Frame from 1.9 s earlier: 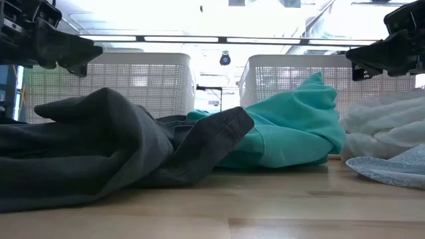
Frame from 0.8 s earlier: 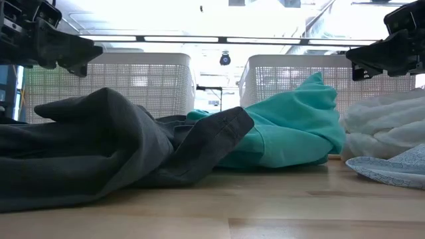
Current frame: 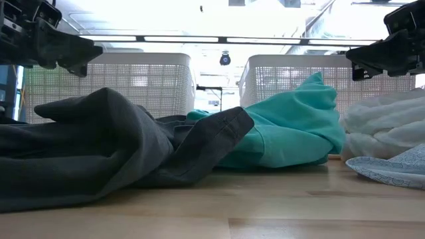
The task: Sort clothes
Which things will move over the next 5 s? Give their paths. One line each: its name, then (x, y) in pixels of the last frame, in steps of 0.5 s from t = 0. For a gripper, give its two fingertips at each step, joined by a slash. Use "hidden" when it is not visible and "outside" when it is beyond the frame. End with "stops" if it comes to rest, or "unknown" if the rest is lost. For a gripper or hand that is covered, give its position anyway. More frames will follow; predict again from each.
dark gray garment: (106, 151) (106, 151) (106, 151) (106, 151) (106, 151) (106, 151) (106, 151) (106, 151) (117, 140) (146, 111) (174, 82)
teal sweatshirt: (274, 129) (274, 129) (274, 129) (274, 129) (274, 129) (274, 129) (274, 129) (274, 129) (280, 129) (297, 129) (313, 129)
robot's left gripper: (102, 51)/(94, 45) (103, 38)/(95, 31) outside outside outside outside (139, 44)/(126, 20) (68, 109)/(94, 99) (88, 155)/(118, 142) (136, 150)/(151, 130) (176, 73)/(177, 70)

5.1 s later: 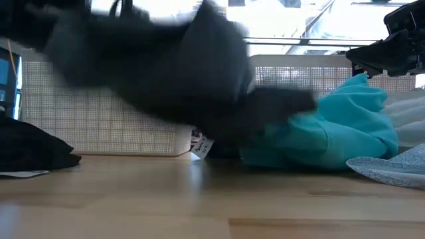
dark gray garment: (179, 76) (156, 76) (132, 76) (112, 100) (108, 114) (106, 119) stops
robot's left gripper: (187, 30)/(187, 28) outside outside (150, 79)/(153, 77) (157, 53)/(167, 42) outside outside outside (234, 17)/outside (233, 79)/(245, 61) (251, 31)/outside

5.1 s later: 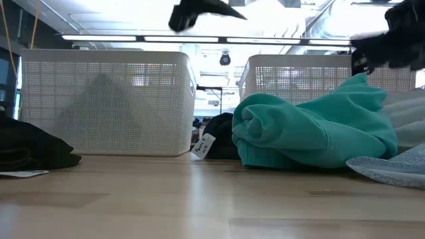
teal sweatshirt: (315, 129) (315, 129) (315, 129) (315, 129) (309, 129) (301, 129) (294, 128) stops
white garment: (396, 124) (396, 124) (396, 124) (396, 124) (396, 135) (349, 76) (302, 17) (313, 65) (323, 113) (327, 128) (329, 131)
robot's left gripper: (248, 17)/outside outside outside outside outside outside outside outside outside outside outside
robot's right gripper: (351, 40)/(351, 40) outside outside outside (416, 166)/(418, 163) (383, 45)/(383, 46) outside (306, 52)/(307, 52) (310, 75)/(318, 75) outside (396, 40)/(389, 57)

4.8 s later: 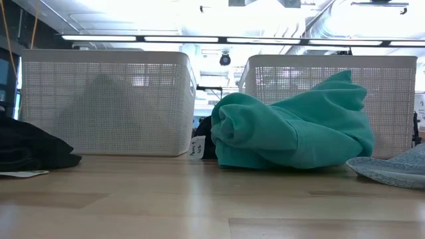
teal sweatshirt: (294, 128) (294, 128) (264, 135) (287, 125) (309, 116) (332, 106) (335, 108) stops
robot's right gripper: outside/(379, 3) (345, 90)/(350, 102) (303, 132)/(304, 133) outside outside (318, 95)/(323, 96) (305, 31)/(315, 35) outside outside outside outside

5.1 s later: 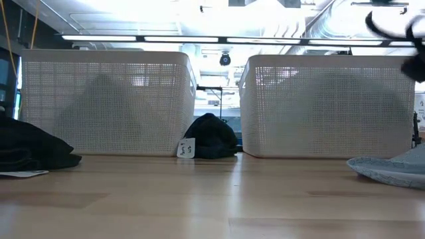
teal sweatshirt: (335, 108) (335, 108) (335, 108) (336, 110) (339, 114) (341, 118) stops
light blue patterned shirt: (397, 169) (389, 150) (339, 60) (326, 41) (335, 96) (342, 103) stops
robot's left gripper: outside outside outside outside outside outside outside (213, 30)/(225, 20) (219, 78)/(232, 74) (211, 81)/(220, 83) (219, 86)/(234, 89)
robot's right gripper: outside outside outside outside (309, 112)/(310, 112) (311, 108)/(318, 109) (298, 20)/(304, 26) outside outside/(361, 11) outside/(356, 3) outside/(352, 3)

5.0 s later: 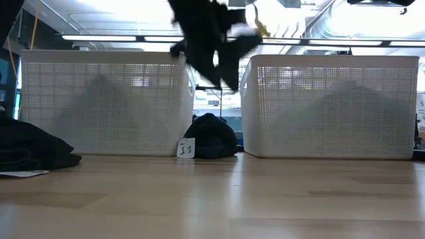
navy pants with tag: (210, 138) (210, 138) (216, 139) (213, 138) (211, 138) (214, 139) (212, 118) (188, 5) (137, 20) (125, 96) (122, 103)
robot's left gripper: (219, 86)/(234, 89) (205, 151)/(222, 154) (210, 162)/(212, 162) (186, 91)/(188, 86) (248, 57)/(255, 33) (206, 176)/(213, 187) (227, 130)/(229, 129) outside (147, 29)/(148, 29) (124, 85)/(129, 85) (124, 86)/(132, 86)
robot's right gripper: outside/(352, 3) outside/(357, 4) outside/(351, 4) outside/(347, 6) outside/(351, 10) outside/(381, 8) outside/(356, 8) outside/(318, 13) outside outside/(287, 10) outside/(289, 12)

